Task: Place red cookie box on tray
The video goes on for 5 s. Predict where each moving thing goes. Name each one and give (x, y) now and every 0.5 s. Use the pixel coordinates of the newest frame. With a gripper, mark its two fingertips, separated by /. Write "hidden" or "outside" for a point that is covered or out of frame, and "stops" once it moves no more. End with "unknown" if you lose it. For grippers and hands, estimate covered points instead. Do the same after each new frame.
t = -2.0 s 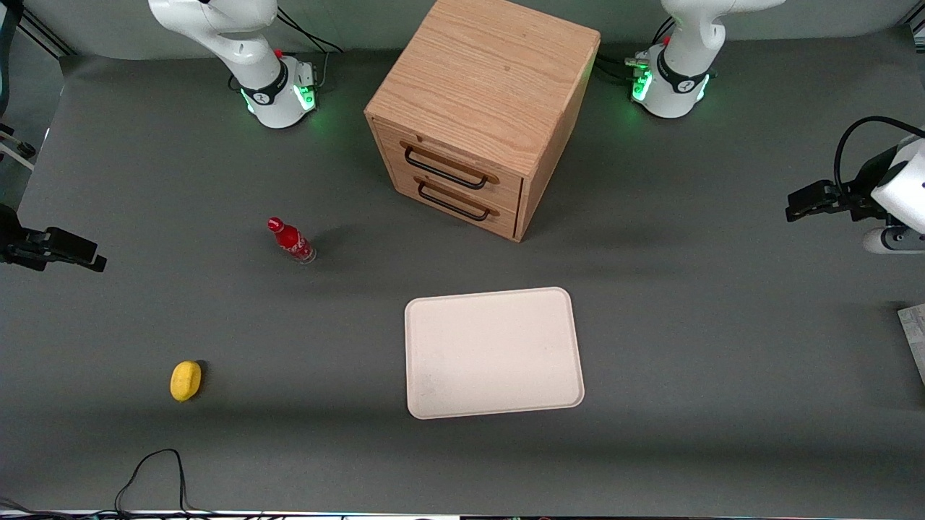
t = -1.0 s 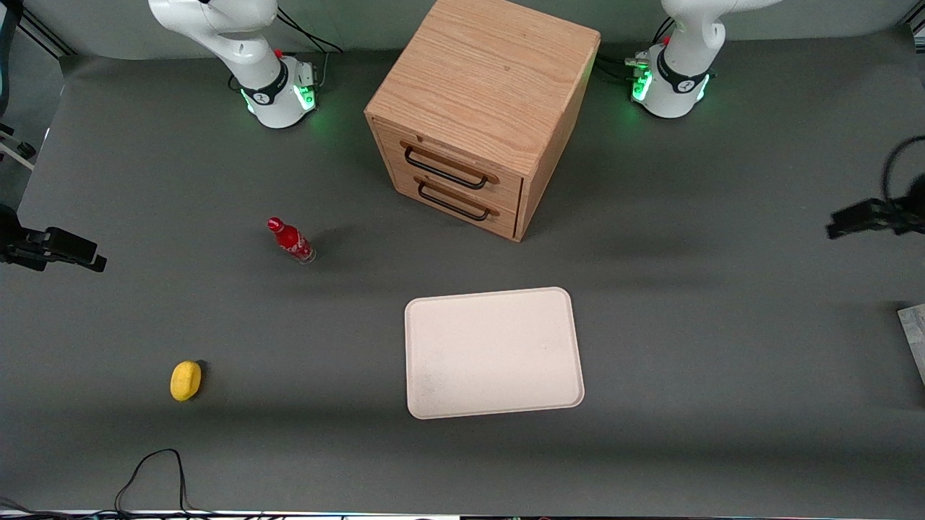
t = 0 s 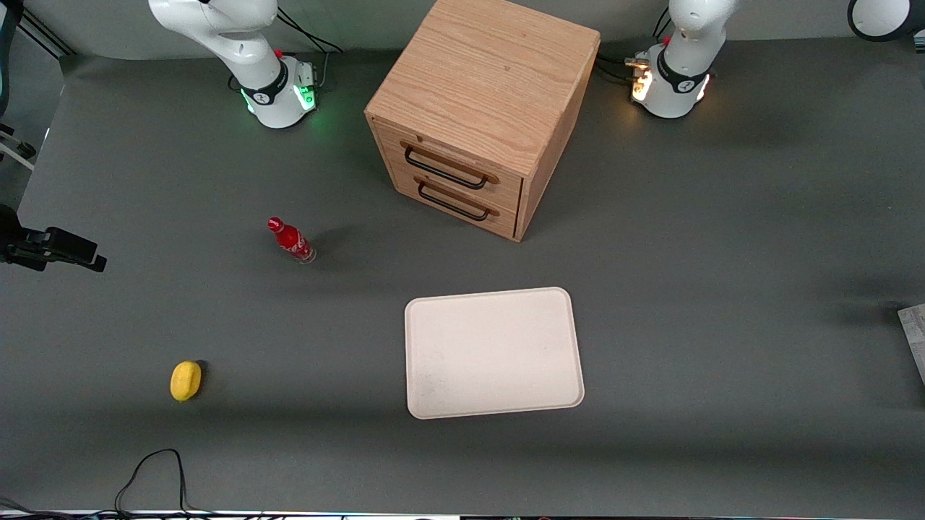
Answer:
red cookie box: (921, 348) (921, 348) (921, 348) (921, 348) (919, 351) (922, 347) hidden hidden (896, 345) (702, 337) (639, 337)
gripper: outside outside outside outside outside outside outside outside (923, 338)/outside (697, 327)/(699, 328) (594, 296)/(596, 296)

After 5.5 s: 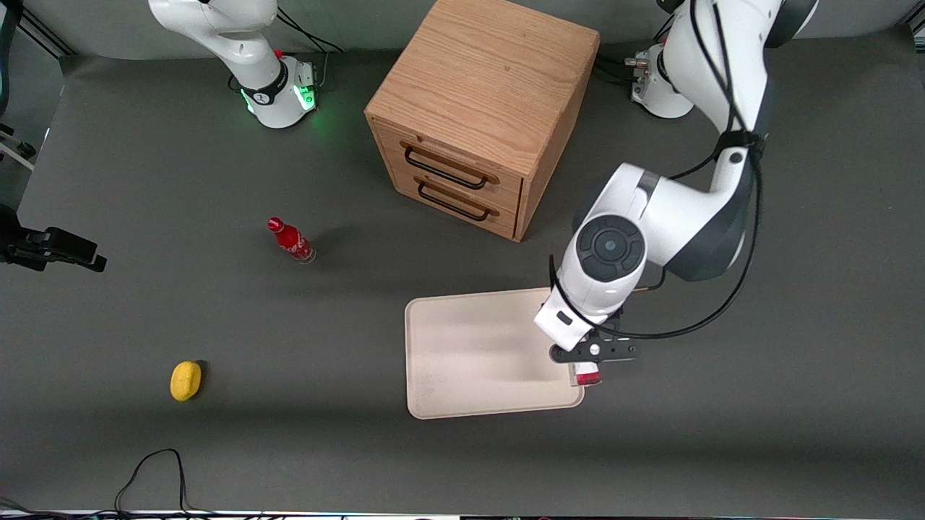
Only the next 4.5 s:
red cookie box: (581, 337) (565, 338) stops
gripper: (576, 321)/(577, 321) (562, 334)/(563, 333) (559, 337)/(562, 337) (549, 336)/(585, 331) (603, 293)/(657, 281) (711, 273)/(769, 260) (749, 272)/(804, 261) (790, 259)/(846, 247) (781, 241)/(837, 230) (786, 230)/(845, 223)

